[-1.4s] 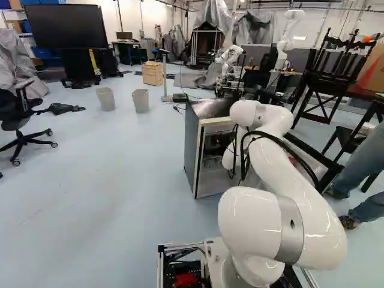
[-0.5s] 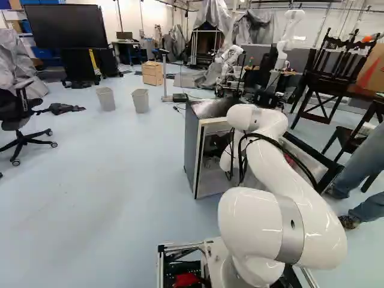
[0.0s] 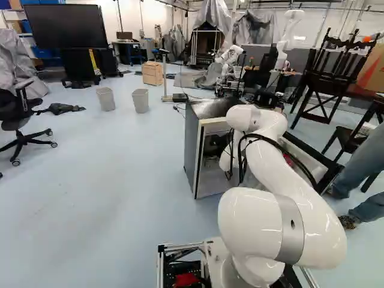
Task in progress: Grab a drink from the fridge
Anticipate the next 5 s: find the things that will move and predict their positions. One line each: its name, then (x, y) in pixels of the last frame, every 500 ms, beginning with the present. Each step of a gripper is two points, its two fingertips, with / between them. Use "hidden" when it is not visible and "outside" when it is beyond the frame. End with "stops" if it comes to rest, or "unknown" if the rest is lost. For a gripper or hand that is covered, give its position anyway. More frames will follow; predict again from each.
red soda can: (208, 152) (208, 152) (208, 152) (208, 152) (208, 152) (208, 153) (208, 153) (208, 154) (214, 156) (220, 158) (222, 155)
robot gripper: (203, 154)/(218, 150) (203, 153)/(217, 150) (202, 153)/(216, 150) (202, 153)/(214, 150) (203, 153)/(212, 150) (203, 153)/(212, 150) (204, 154)/(213, 151) (204, 154)/(213, 151) (209, 158)/(218, 155) (214, 159)/(224, 156) (217, 156)/(227, 153)

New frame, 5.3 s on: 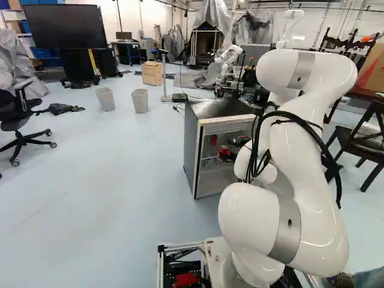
red soda can: (224, 154) (225, 150) (227, 147) (228, 143) (230, 138) (230, 134) (231, 130) (232, 126) (232, 120) (232, 117) (231, 115)
robot gripper: (218, 155)/(229, 152) (220, 152)/(230, 149) (221, 148)/(232, 145) (223, 144)/(234, 141) (224, 139)/(235, 136) (224, 135)/(236, 132) (225, 131)/(236, 128) (226, 127)/(237, 124) (226, 122)/(237, 119) (227, 118)/(238, 115) (226, 117)/(237, 114)

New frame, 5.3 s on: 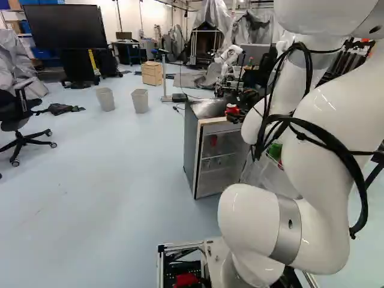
red soda can: (231, 112) (229, 110) (227, 109) (224, 108) (224, 108) stops
robot gripper: (226, 114)/(237, 111) (224, 112)/(235, 109) (222, 110)/(233, 107) (219, 109)/(230, 106) (218, 108)/(230, 106) (217, 108)/(229, 106) (217, 108)/(228, 106) (216, 109)/(228, 106) (215, 110)/(231, 107) (214, 112)/(236, 109) (219, 114)/(243, 111)

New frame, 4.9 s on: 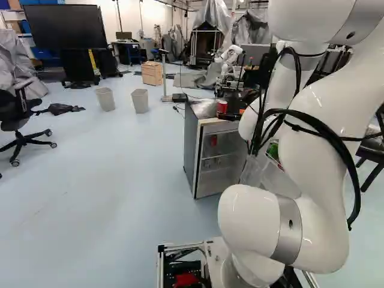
robot gripper: (217, 113)/(241, 111) (228, 115)/(252, 110) (241, 116)/(265, 113) (253, 118)/(276, 114) (265, 120)/(287, 117) (275, 124)/(297, 120) (285, 127)/(307, 124) (295, 132)/(317, 128) (303, 136)/(324, 133) (306, 140)/(328, 136) (303, 143)/(325, 140)

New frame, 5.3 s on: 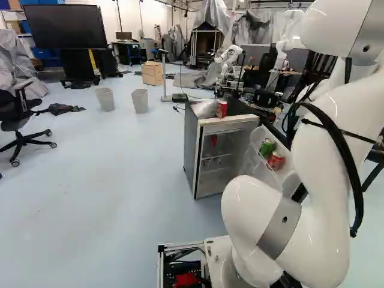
black mini fridge door: (274, 177) (260, 178) (247, 178) (237, 175) (232, 172) (230, 170) stops
robot gripper: (296, 145)/(319, 143) (282, 149)/(306, 147) (275, 154)/(300, 152) (269, 157)/(294, 154) (261, 158)/(289, 154) (250, 155)/(283, 150) (239, 154)/(272, 148) (232, 150)/(265, 144) (229, 149)/(261, 143) (228, 149)/(257, 143) (227, 148)/(256, 142)

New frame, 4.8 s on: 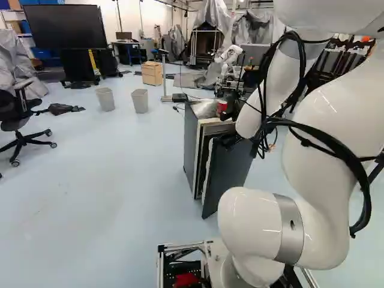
black mini fridge door: (229, 169) (229, 169) (229, 167) (228, 166) (227, 165) (226, 162) stops
robot gripper: (227, 149)/(257, 142) (226, 148)/(255, 141) (225, 146)/(253, 139) (224, 144)/(252, 138) (223, 143)/(251, 136) (222, 141)/(249, 134) (221, 139)/(248, 133) (221, 140)/(248, 133) (222, 142)/(250, 135) (224, 144)/(252, 138) (225, 146)/(253, 139)

